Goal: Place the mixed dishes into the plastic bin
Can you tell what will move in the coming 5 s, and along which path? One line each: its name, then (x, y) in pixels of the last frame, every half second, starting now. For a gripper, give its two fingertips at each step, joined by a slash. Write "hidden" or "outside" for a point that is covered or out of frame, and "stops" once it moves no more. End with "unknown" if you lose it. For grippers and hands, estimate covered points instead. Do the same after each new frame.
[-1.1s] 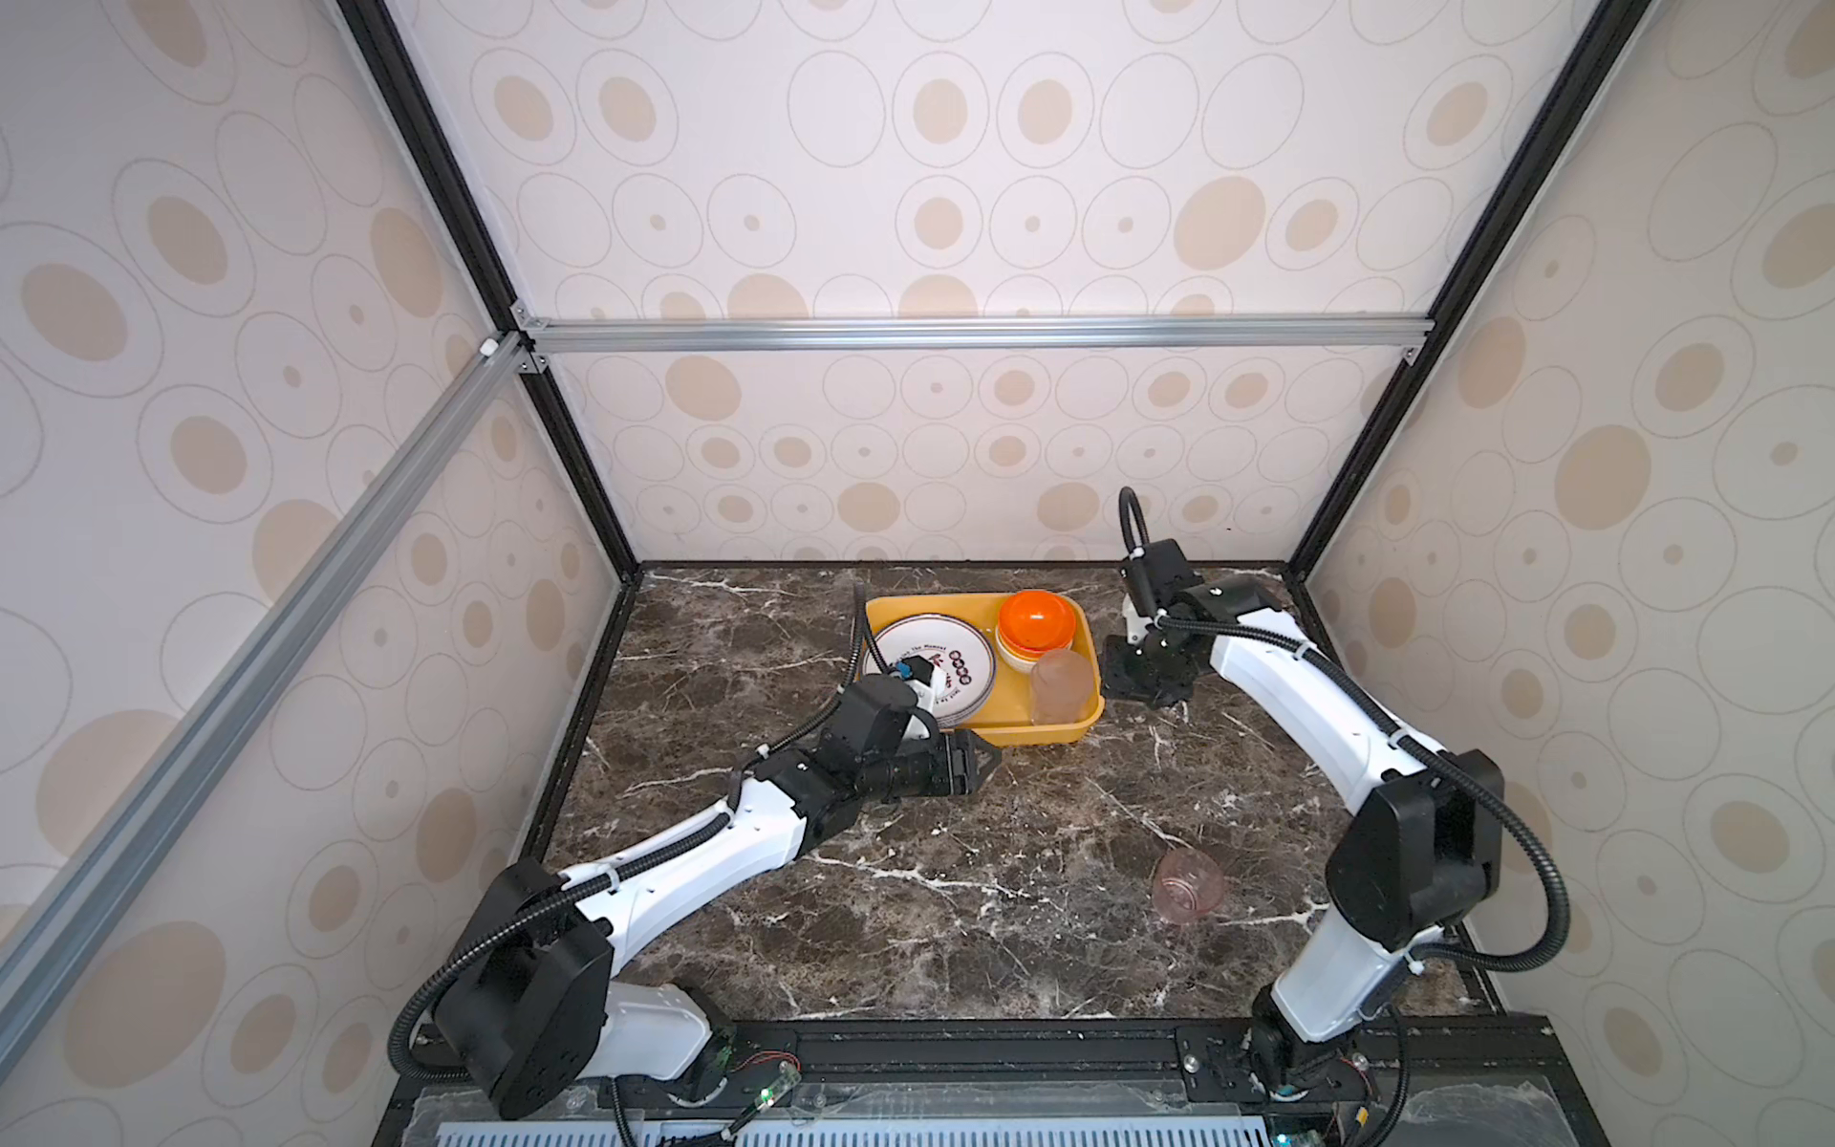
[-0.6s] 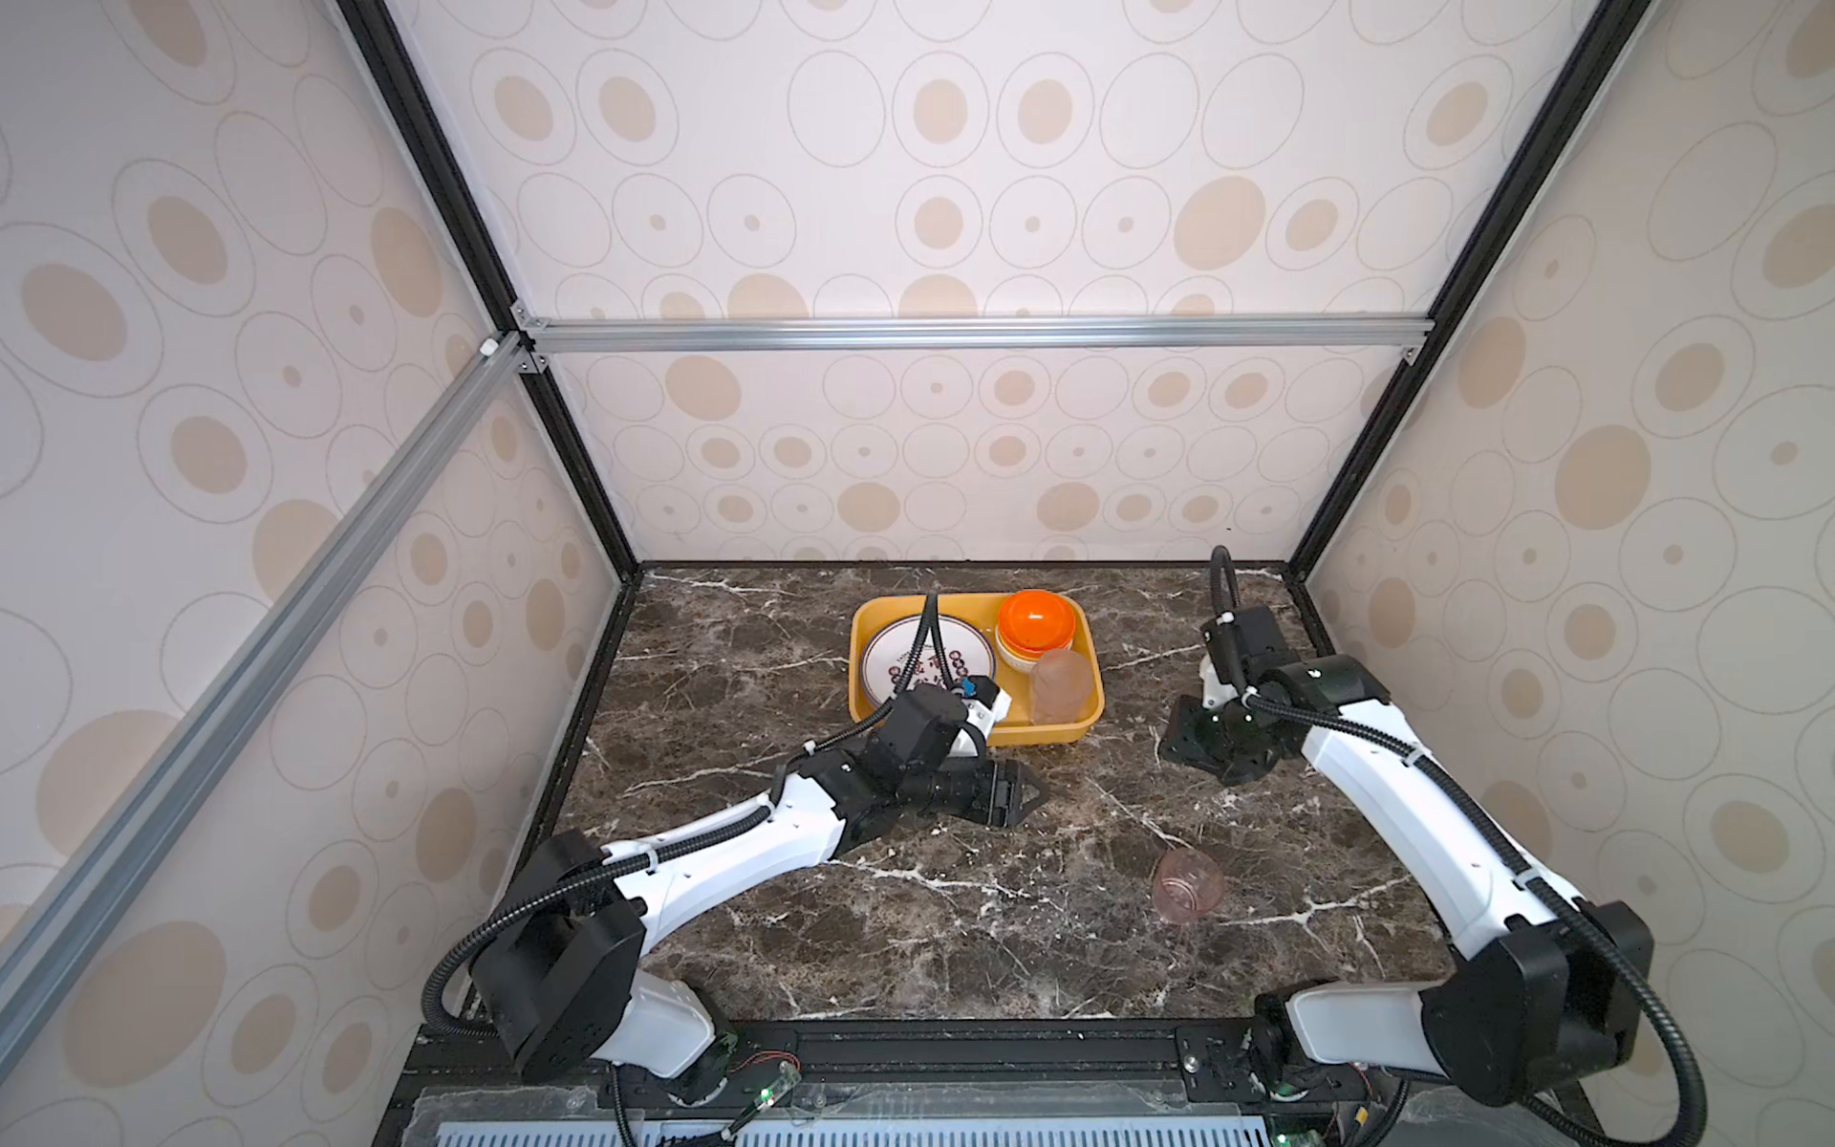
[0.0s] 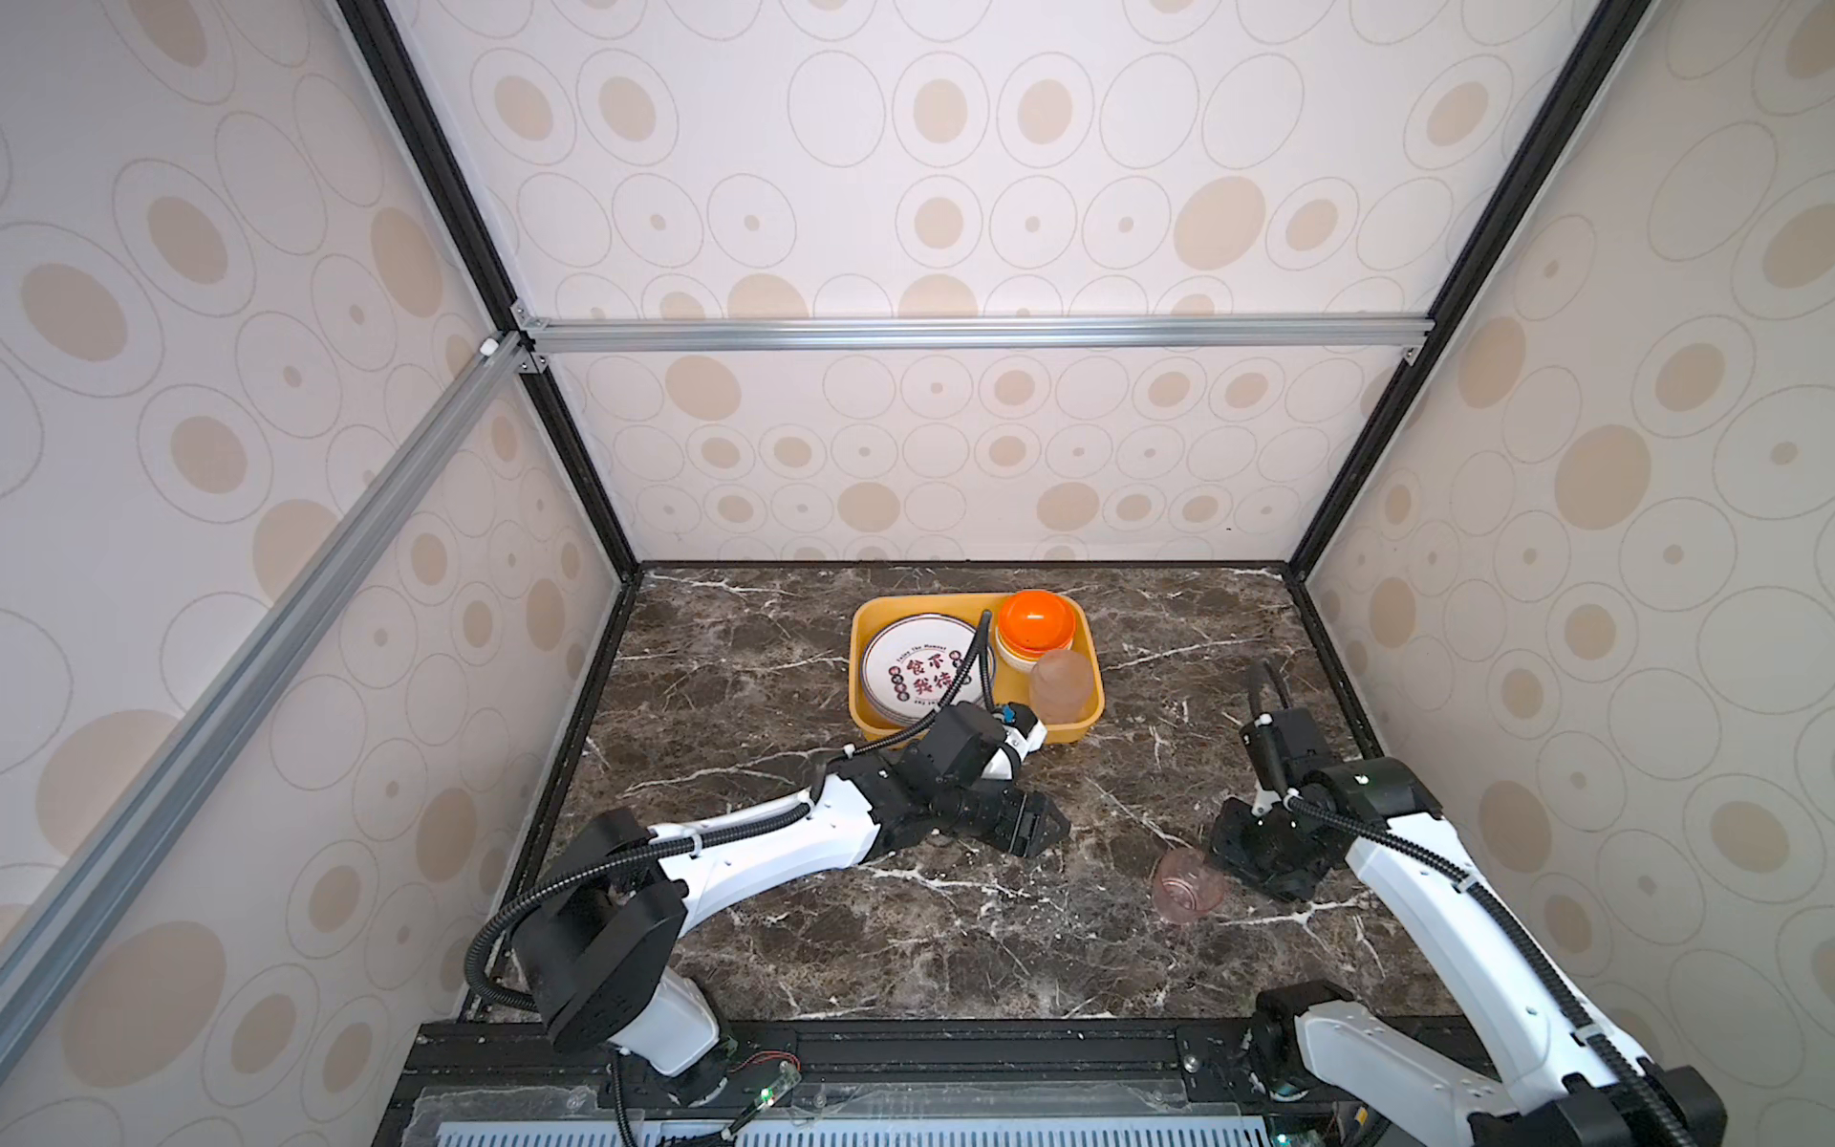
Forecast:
translucent pink cup: (1187, 886) (1184, 886) (1178, 885) (1170, 883) (1164, 860) (1150, 803) (1130, 728) (1101, 674) (1076, 653) (1065, 654) (1058, 669)
robot's left gripper: (1026, 814)/(1067, 831) (1029, 815)/(1069, 832) (1029, 814)/(1069, 831) (1027, 811)/(1068, 828) (1009, 793)/(1050, 807) (968, 774)/(1010, 780) (917, 760)/(960, 755) (902, 763)/(943, 753) stops
robot's right gripper: (1206, 858)/(1240, 877) (1206, 895)/(1233, 913) (1197, 898)/(1212, 908) (1201, 902)/(1203, 903) (1196, 875)/(1198, 876) (1181, 816)/(1183, 817) (1161, 735)/(1163, 735) (1137, 673)/(1139, 673) (1106, 647)/(1107, 648) (1100, 652)/(1101, 652) (1086, 661)/(1087, 661)

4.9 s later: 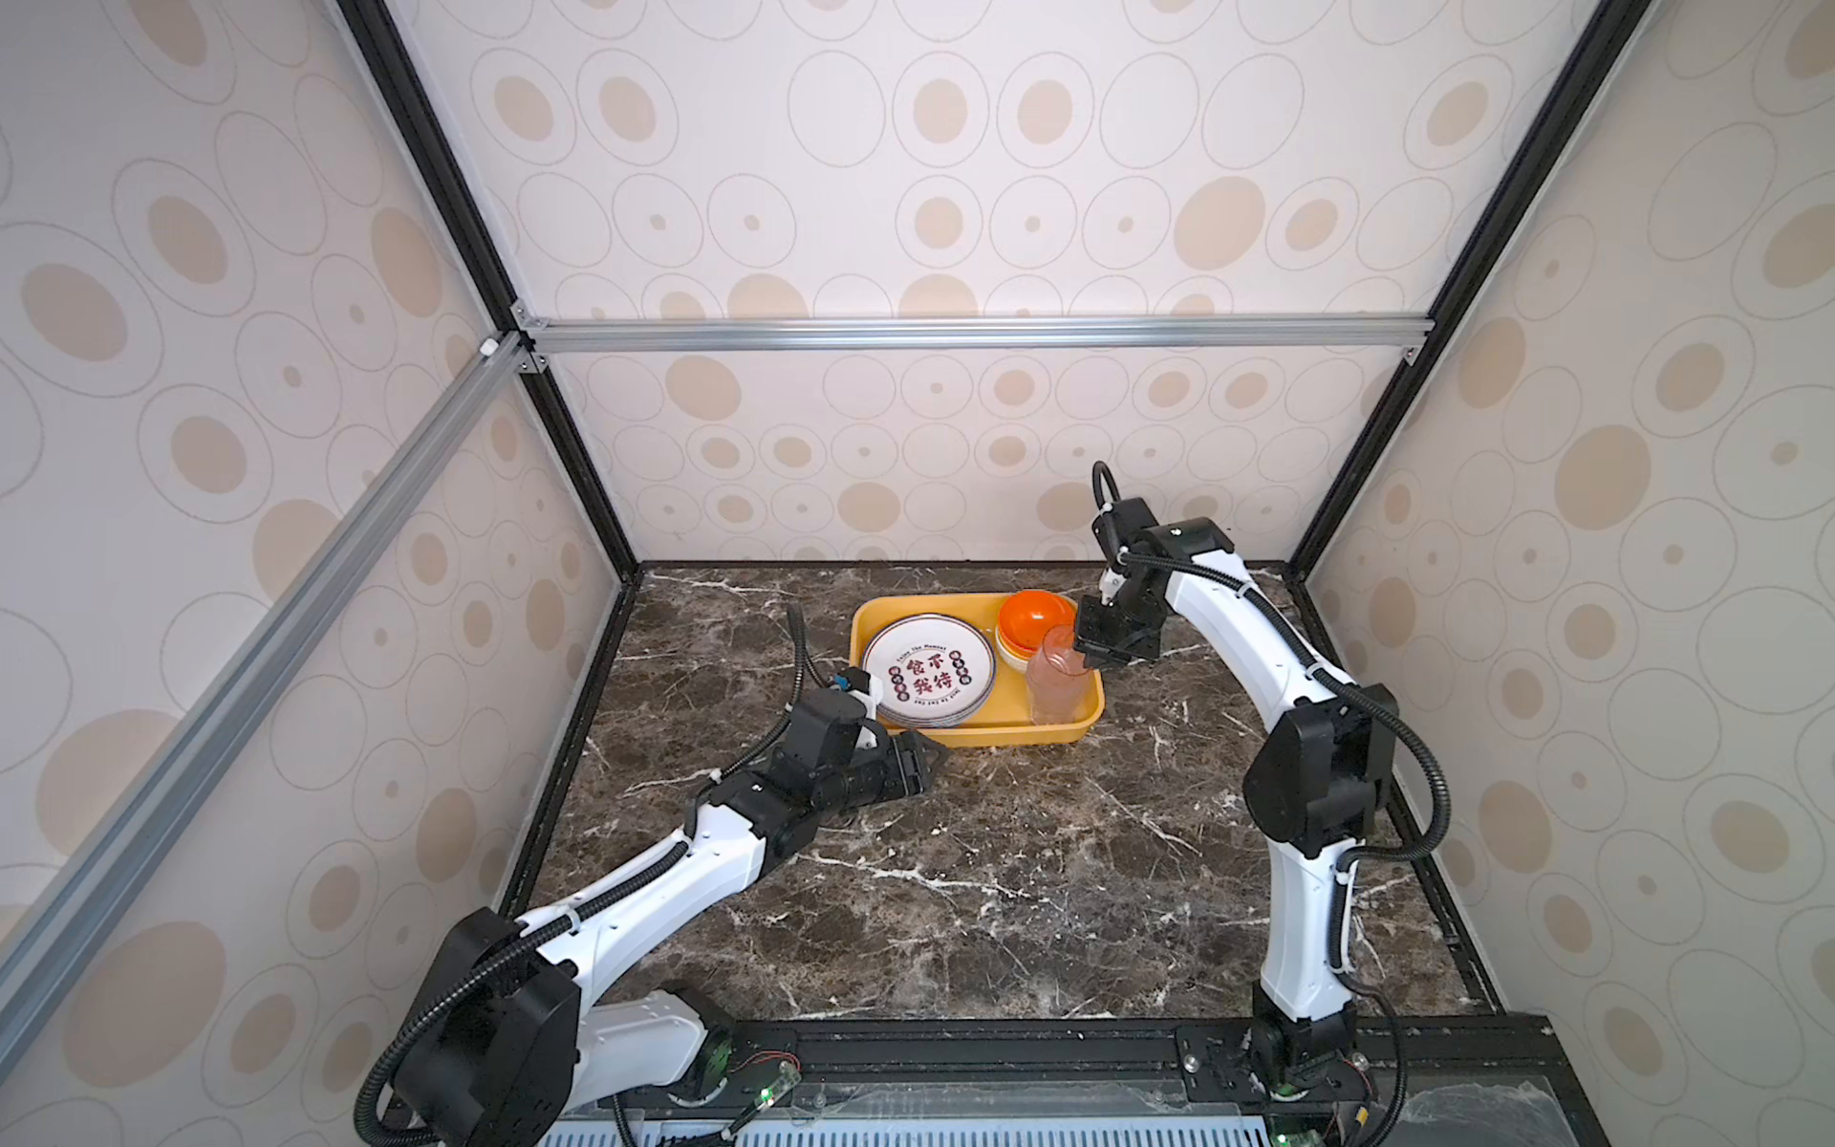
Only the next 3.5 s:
robot's left gripper: (903, 762)/(943, 751) (902, 763)/(942, 752) (901, 764)/(941, 753) (899, 762)/(938, 751) (874, 761)/(926, 746) (799, 705)/(864, 683) (690, 701)/(767, 680) (656, 748)/(730, 723)
robot's right gripper: (1086, 660)/(1087, 660) (1089, 662)/(1090, 663) (1086, 664)/(1090, 665) (1078, 659)/(1091, 662) (1082, 651)/(1109, 658) (1089, 670)/(1159, 686) (1172, 691)/(1249, 710) (1197, 714)/(1272, 731)

